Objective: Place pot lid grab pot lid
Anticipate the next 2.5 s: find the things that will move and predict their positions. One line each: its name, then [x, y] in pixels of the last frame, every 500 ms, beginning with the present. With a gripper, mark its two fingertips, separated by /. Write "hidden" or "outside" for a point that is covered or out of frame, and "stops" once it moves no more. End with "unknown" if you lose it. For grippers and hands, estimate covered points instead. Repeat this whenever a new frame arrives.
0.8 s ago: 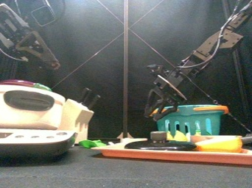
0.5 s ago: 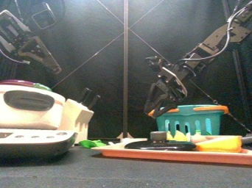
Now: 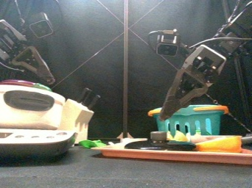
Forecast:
right gripper: [161, 119]/[163, 120] [150, 131]/[154, 132] [150, 130]/[153, 132] [150, 131]/[153, 133] [150, 132]/[155, 135] [151, 134]/[156, 138]

